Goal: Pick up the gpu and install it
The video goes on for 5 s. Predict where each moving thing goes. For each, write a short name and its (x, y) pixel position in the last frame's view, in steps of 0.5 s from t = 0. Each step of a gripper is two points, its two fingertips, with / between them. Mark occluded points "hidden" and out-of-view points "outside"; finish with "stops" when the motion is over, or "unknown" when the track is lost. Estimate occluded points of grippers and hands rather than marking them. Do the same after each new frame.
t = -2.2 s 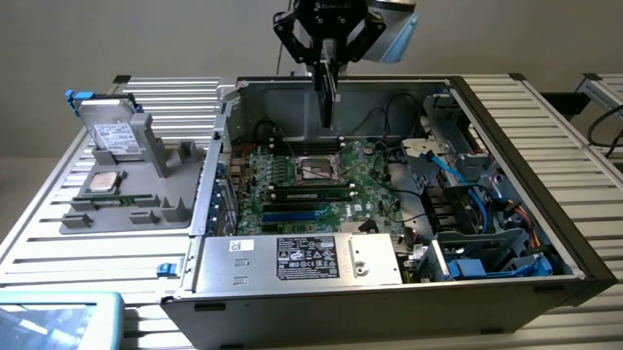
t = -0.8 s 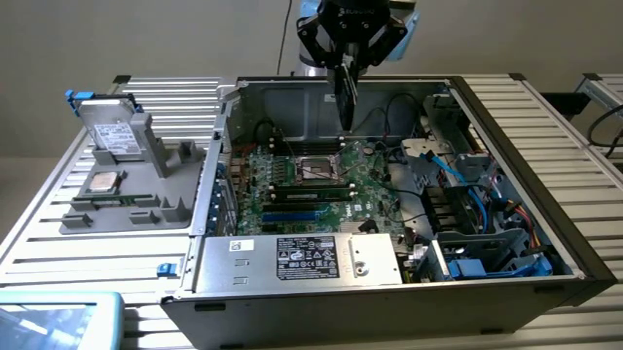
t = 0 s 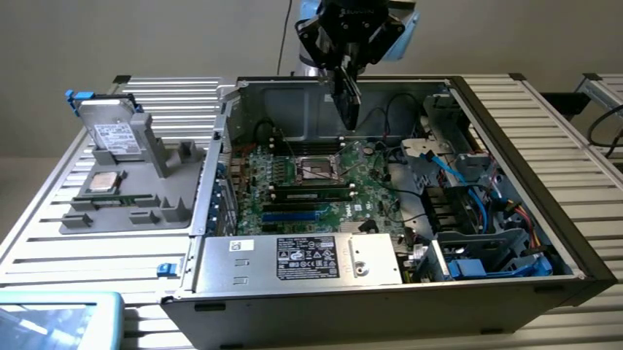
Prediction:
graphics card: (345, 91) (343, 91) (341, 90) (339, 90) (336, 89) (334, 89) (331, 88) (328, 87) stops
gripper: (346, 87)/(333, 88) (344, 87)/(332, 89) (343, 86)/(331, 89) (341, 86)/(331, 89) (340, 86)/(330, 90) (339, 86)/(329, 91) (337, 87)/(329, 92) (336, 87)/(328, 92) stops

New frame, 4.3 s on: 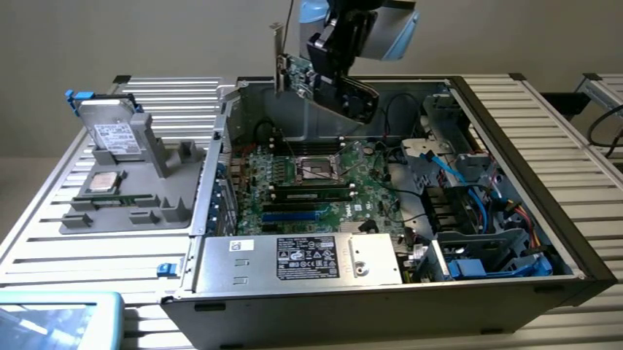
graphics card: (325, 87) (324, 88) (323, 89) (322, 90) (321, 91) (322, 93) (324, 94) (325, 96) (325, 98) (325, 101) (323, 105)
gripper: (334, 88)/(328, 94) (333, 88)/(328, 94) (332, 89)/(328, 95) (331, 89)/(328, 96) (330, 90)/(328, 97) (331, 91)/(330, 98) (333, 93)/(334, 100) (335, 94)/(336, 102) (335, 95)/(336, 102) (335, 97)/(336, 104) (333, 102)/(335, 110)

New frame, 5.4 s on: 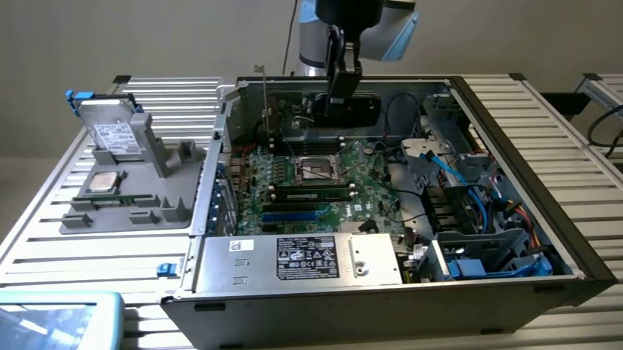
graphics card: (321, 109) (319, 114) (317, 119) (315, 125) (314, 131) (313, 137) (311, 143) (310, 148) (307, 152) (305, 155) (304, 159)
gripper: (330, 106)/(331, 114) (326, 111)/(327, 118) (324, 116)/(325, 124) (323, 122)/(324, 129) (321, 128)/(322, 136) (320, 135)/(321, 143) (319, 141)/(320, 149) (319, 144)/(320, 152) (317, 148)/(318, 156) (315, 152)/(316, 160) (313, 156)/(314, 164)

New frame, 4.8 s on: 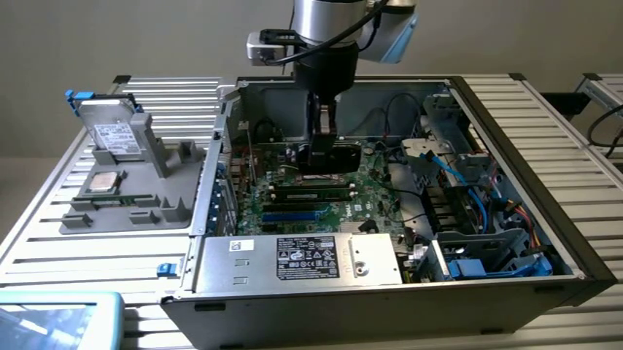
graphics card: (305, 157) (302, 162) (300, 164) (299, 166) (298, 167) (298, 167) (297, 168) (297, 172) (297, 178) (297, 185) (295, 187)
gripper: (314, 154)/(315, 162) (311, 158)/(312, 167) (309, 161)/(310, 169) (309, 163)/(309, 171) (309, 163)/(309, 171) (308, 163)/(309, 171) (307, 163)/(308, 171) (307, 168)/(308, 176) (307, 173)/(308, 182) (307, 179)/(308, 188) (306, 183)/(307, 192)

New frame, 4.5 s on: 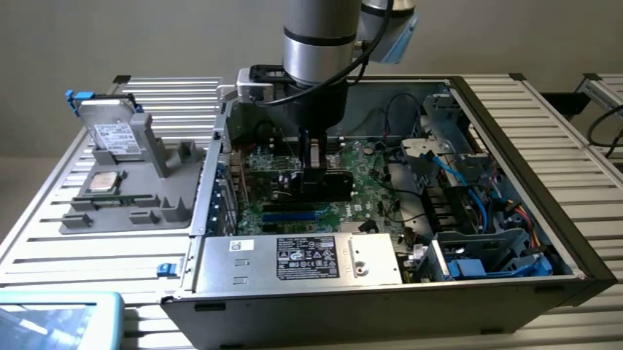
graphics card: (297, 185) (295, 187) (292, 189) (290, 192) (288, 194) (286, 196) (284, 196) stops
gripper: (307, 179)/(308, 188) (306, 183)/(307, 192) (303, 185)/(303, 194) (301, 188)/(301, 197) (299, 189)/(299, 198) (297, 191)/(298, 200) (296, 191)/(296, 200) stops

